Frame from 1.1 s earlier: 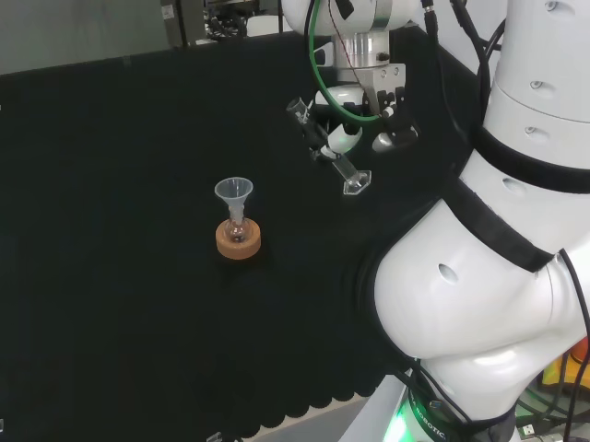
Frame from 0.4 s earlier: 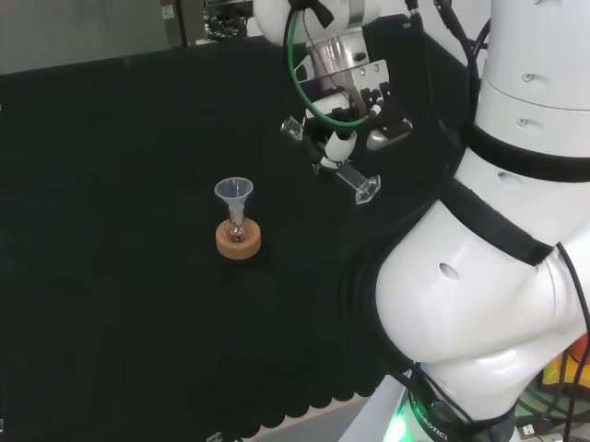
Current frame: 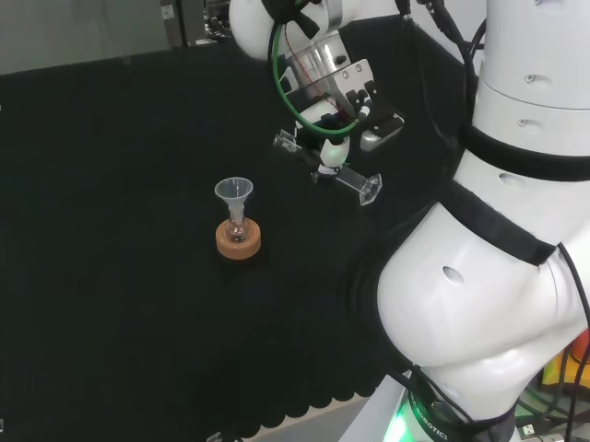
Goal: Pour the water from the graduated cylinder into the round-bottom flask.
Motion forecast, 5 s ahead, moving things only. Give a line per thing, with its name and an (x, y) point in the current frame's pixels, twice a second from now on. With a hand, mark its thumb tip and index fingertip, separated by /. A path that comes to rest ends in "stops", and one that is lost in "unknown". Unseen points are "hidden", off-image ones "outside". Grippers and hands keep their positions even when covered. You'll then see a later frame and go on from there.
clear graduated cylinder: (325, 164) (316, 173) (311, 174) (307, 176) (304, 177) (303, 175) (305, 173) (301, 172) (301, 172) (299, 171) (298, 168)
white and black robot hand: (316, 177)/(307, 155) (309, 187)/(297, 167) (304, 190)/(291, 170) (301, 192)/(287, 172) (299, 193)/(283, 175) (299, 192)/(281, 174) (300, 189)/(282, 173) (297, 189)/(278, 172) stops

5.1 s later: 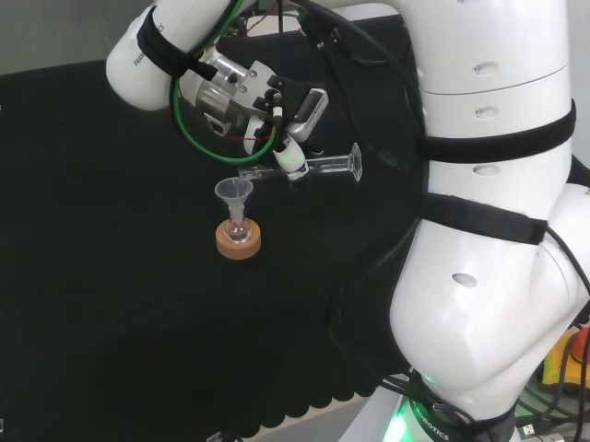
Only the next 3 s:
clear graduated cylinder: (299, 168) (299, 167) (300, 164) (301, 162) (300, 160) (299, 156) (299, 153)
white and black robot hand: (296, 184)/(276, 170) (296, 183)/(276, 169) (297, 181)/(277, 167) (298, 180)/(278, 166) (297, 179)/(277, 164) (296, 174)/(276, 157) (294, 169)/(276, 150)

